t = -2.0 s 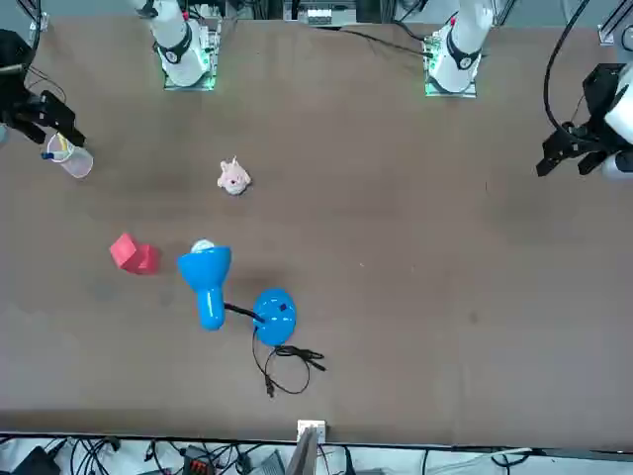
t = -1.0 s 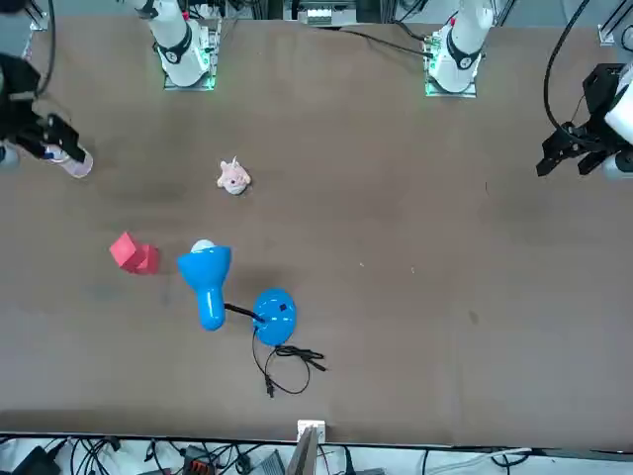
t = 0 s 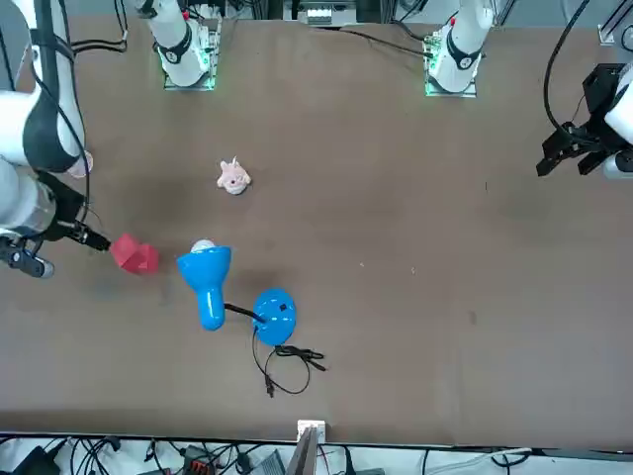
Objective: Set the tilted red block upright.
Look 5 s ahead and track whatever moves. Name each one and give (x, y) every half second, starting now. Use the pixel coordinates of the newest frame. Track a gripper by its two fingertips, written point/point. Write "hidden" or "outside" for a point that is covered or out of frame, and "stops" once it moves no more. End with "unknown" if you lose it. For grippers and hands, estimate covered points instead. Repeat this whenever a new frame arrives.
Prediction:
left gripper: (108, 248)/(81, 237) (120, 254)/(103, 237) (124, 261)/(111, 237) (126, 265)/(116, 237) (127, 266)/(117, 237) (125, 267)/(115, 238) (127, 268)/(118, 240) (128, 269)/(120, 240) (129, 269)/(120, 241) (126, 267)/(116, 241) (127, 256)/(113, 237)

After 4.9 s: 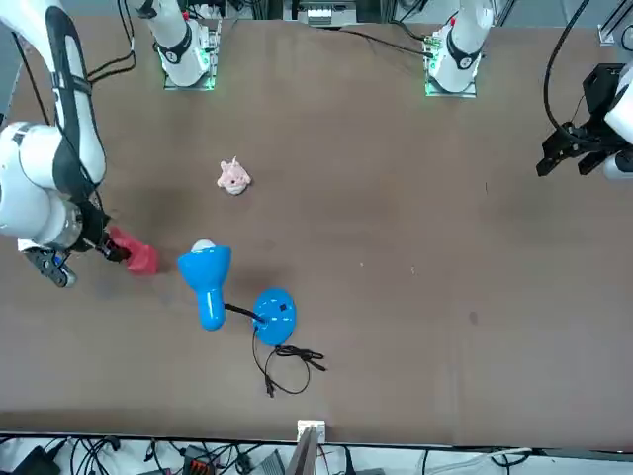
red block: (119, 244) (123, 243) (127, 248) (131, 252) stops
left gripper: (126, 258)/(113, 237) (132, 250)/(115, 237) (139, 254)/(119, 243) (142, 258)/(121, 248) stops

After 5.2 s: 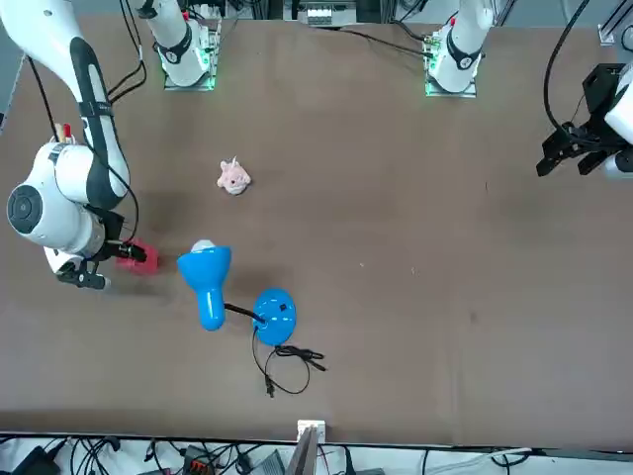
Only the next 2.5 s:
left gripper: (146, 259)/(123, 250) (146, 258)/(121, 250) (139, 255)/(112, 248) (122, 245)/(90, 242) (109, 220)/(72, 222) (99, 190)/(59, 193)

